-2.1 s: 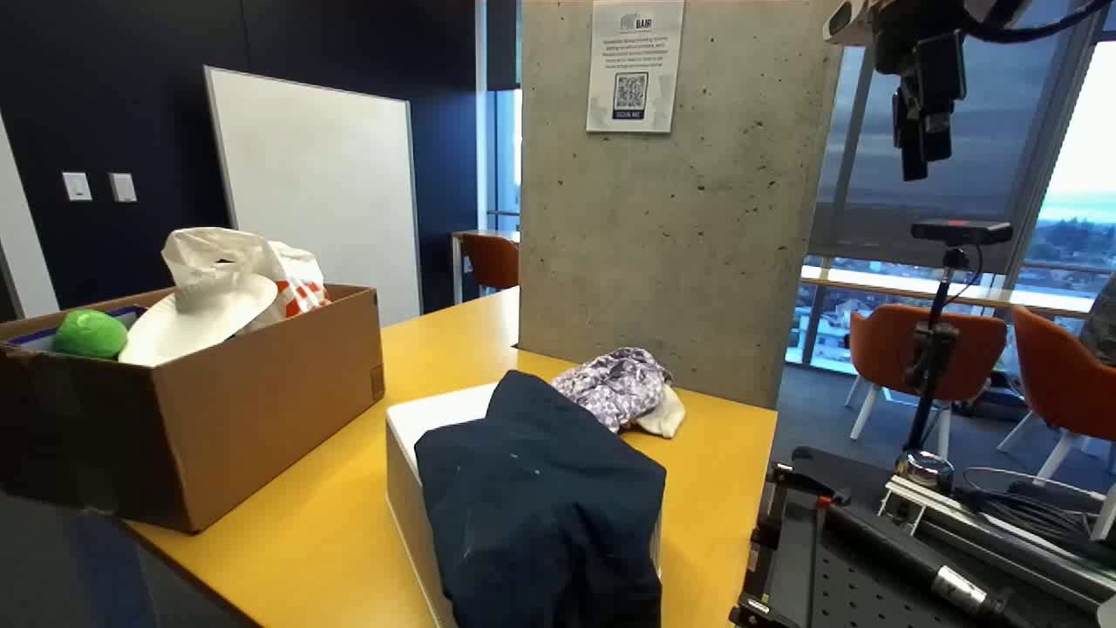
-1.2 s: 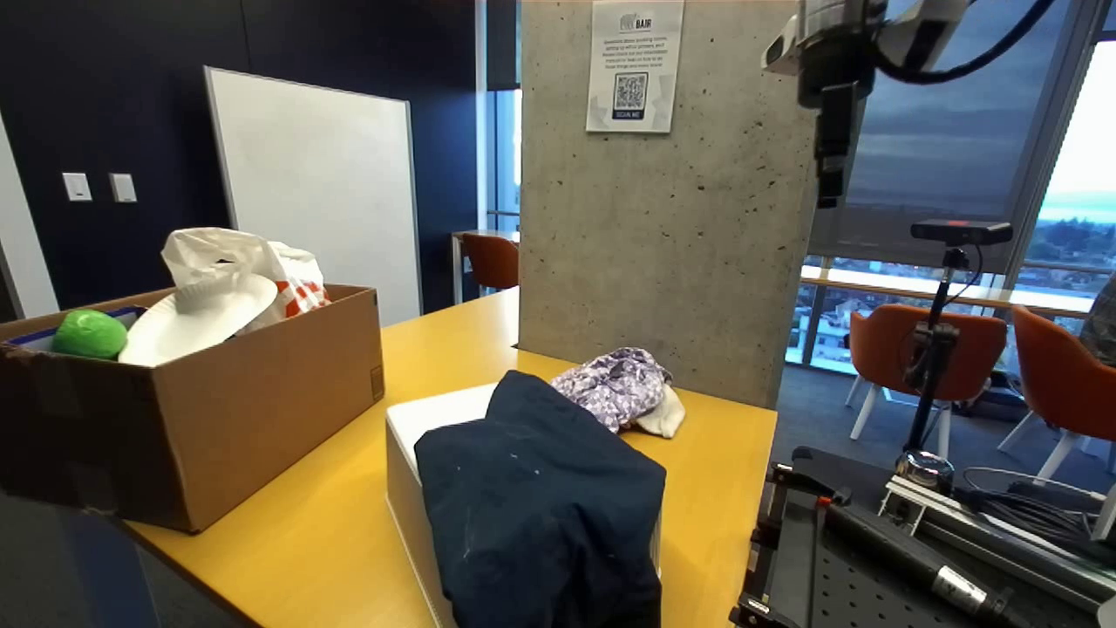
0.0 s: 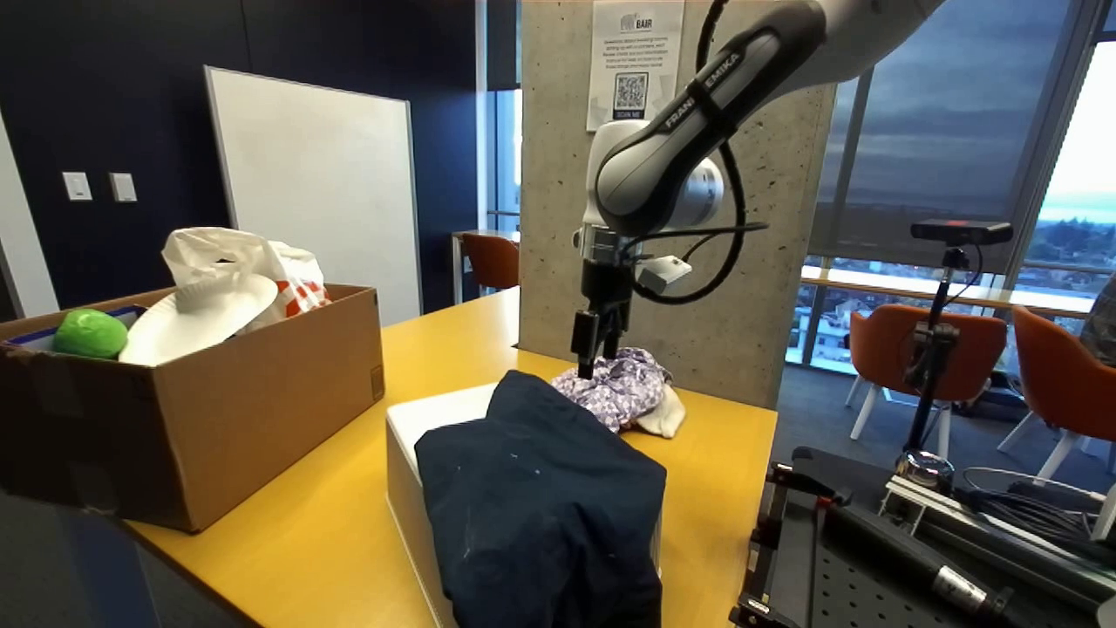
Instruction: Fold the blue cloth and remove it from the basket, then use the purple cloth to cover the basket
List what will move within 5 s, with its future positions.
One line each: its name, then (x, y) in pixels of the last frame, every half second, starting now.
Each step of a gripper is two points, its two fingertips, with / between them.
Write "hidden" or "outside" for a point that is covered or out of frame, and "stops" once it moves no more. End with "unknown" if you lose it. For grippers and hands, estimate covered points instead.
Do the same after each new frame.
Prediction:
dark blue cloth: (542, 511) (542, 511) (542, 511) (541, 512) (535, 506) (527, 493) (531, 422) (535, 351) (553, 301) (593, 296) (561, 336)
gripper: (609, 359)/(587, 378) (605, 363)/(582, 381) (569, 382)/(543, 402) (536, 423)/(513, 445) (515, 427)/(506, 435) (480, 368)/(476, 371) (513, 235)/(509, 236) (560, 191)/(556, 192) (565, 168)/(561, 170) (618, 164)/(614, 166) (535, 258)/(531, 261)

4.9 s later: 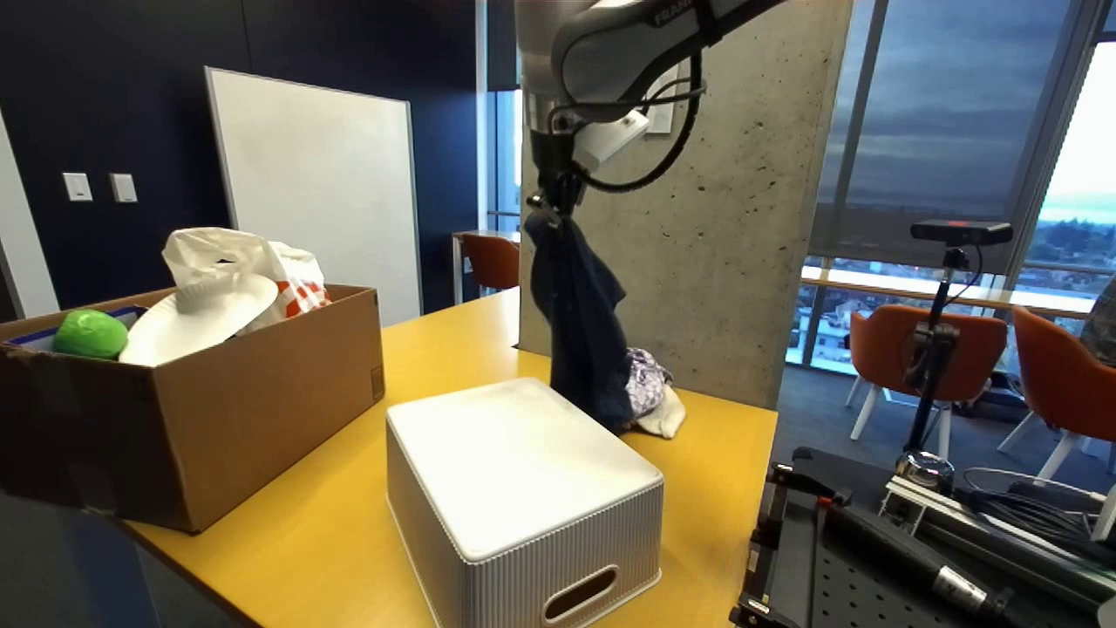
dark blue cloth: (581, 323) (506, 374) (484, 425) (511, 453) (506, 467) (502, 466) (504, 467) (493, 467) (488, 459) (491, 405) (494, 352)
gripper: (563, 232)/(559, 235) (457, 306)/(452, 310) (464, 334)/(460, 337) (541, 412)/(538, 415) (532, 430)/(526, 442) (538, 381)/(517, 415) (550, 420)/(529, 461) (531, 444)/(515, 479) (527, 447)/(521, 458) (551, 387)/(551, 387) (531, 345)/(531, 346)

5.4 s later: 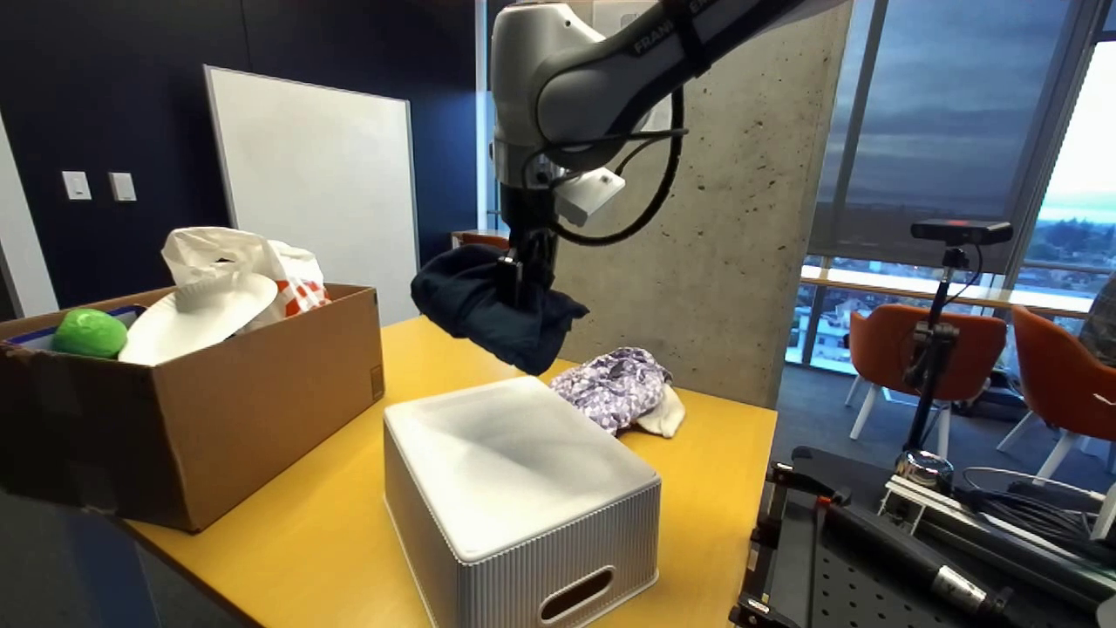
dark blue cloth: (497, 309) (553, 343) (610, 376) (626, 430) (625, 442) stops
gripper: (529, 302)/(529, 302) (610, 284)/(610, 284) (679, 343)/(678, 344) (642, 426)/(642, 426) (631, 442)/(627, 446) (642, 400)/(623, 415) (654, 361)/(625, 377) (652, 382)/(624, 399) (640, 392)/(619, 406) (632, 398)/(627, 402) (615, 341)/(613, 342)

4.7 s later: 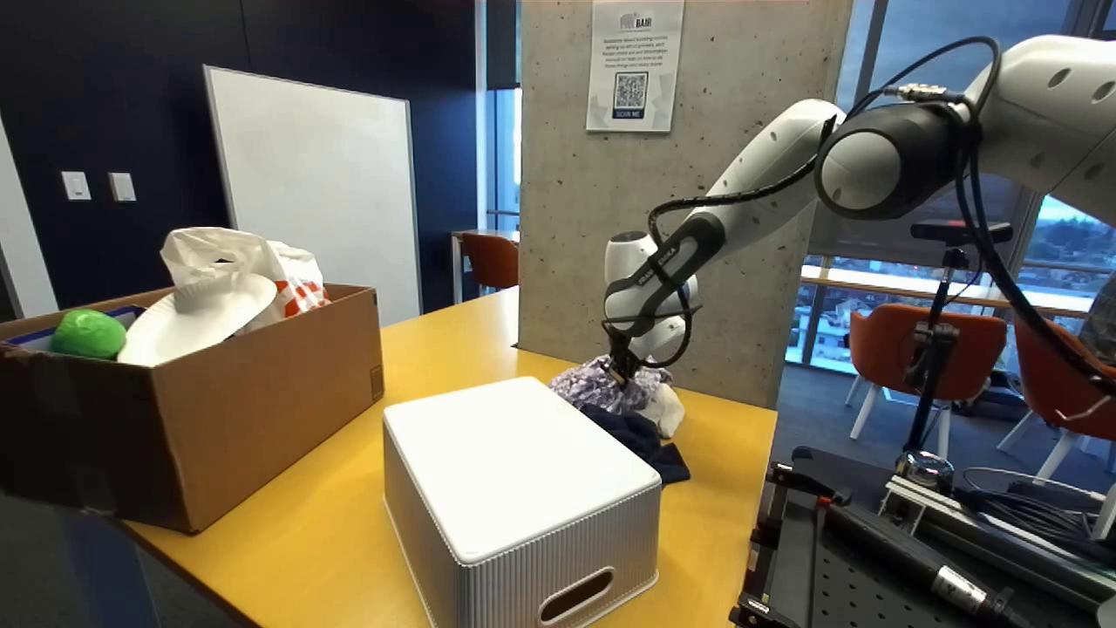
purple checkered cloth: (609, 389) (591, 358) (542, 333) (436, 377) (442, 408) (475, 437) (487, 450) (488, 455) (495, 450) (483, 485) (483, 485)
gripper: (628, 388)/(626, 389) (603, 298)/(601, 299) (530, 256)/(528, 257) (420, 280)/(417, 282) (282, 367)/(273, 370) (436, 237)/(432, 237) (536, 247)/(533, 247) (544, 245)/(540, 246) (574, 258)/(571, 259) (591, 286)/(569, 292) (582, 268)/(541, 279)

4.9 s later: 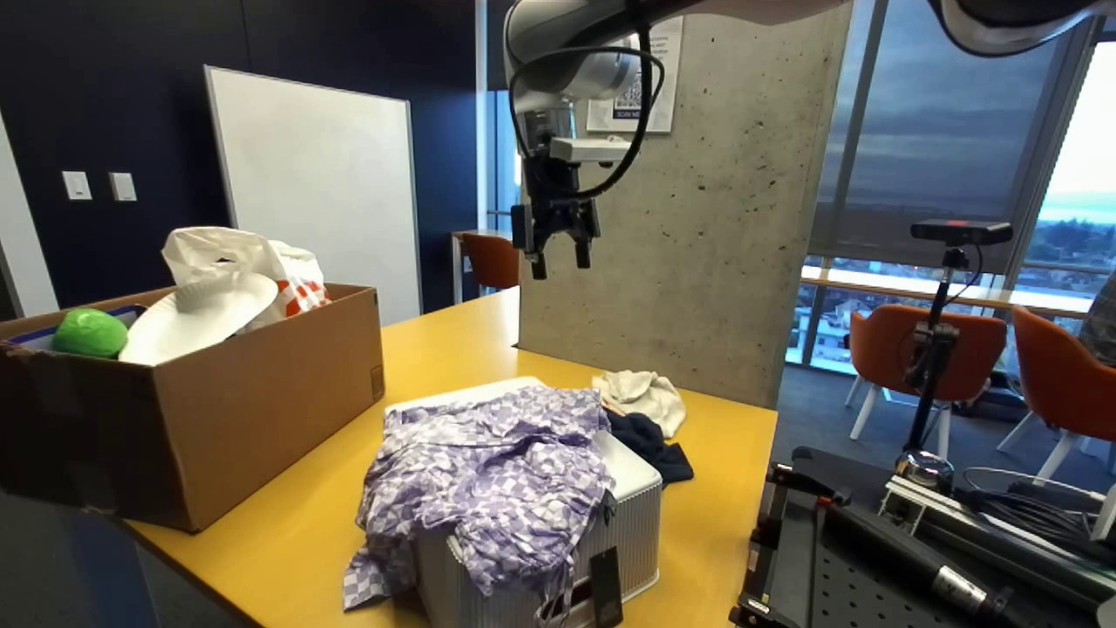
gripper: (584, 268)/(544, 279) (579, 310)/(537, 324) (607, 358)/(565, 376) (608, 402)/(567, 422) (602, 421)/(578, 433) (589, 425)/(588, 426) (580, 392)/(579, 392) (566, 353)/(565, 353) (561, 338)/(560, 339) (557, 323)/(536, 331) (576, 308)/(535, 316)

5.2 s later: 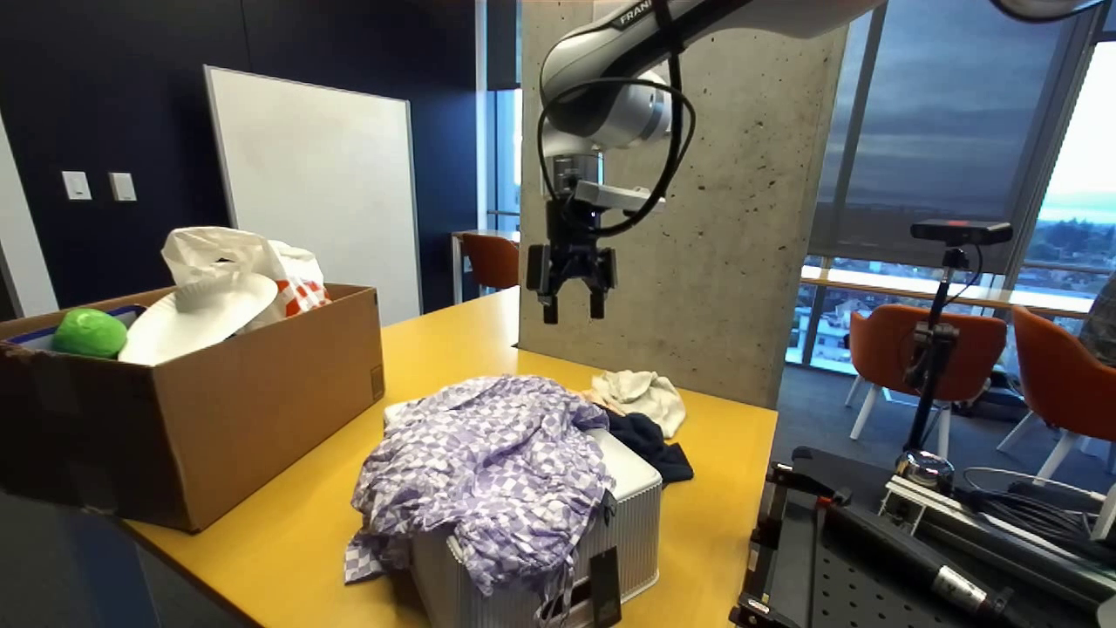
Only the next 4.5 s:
purple checkered cloth: (483, 475) (483, 475) (482, 475) (483, 476) (487, 474) (490, 473) (507, 477) (515, 483) (512, 489) (511, 492)
gripper: (596, 318)/(554, 324) (634, 414)/(588, 426) (629, 444)/(584, 460) (616, 456)/(579, 470) (592, 467)/(581, 472) (607, 443)/(605, 444) (671, 430)/(670, 430) (698, 461)/(695, 462) (682, 420)/(653, 430) (640, 357)/(594, 365)

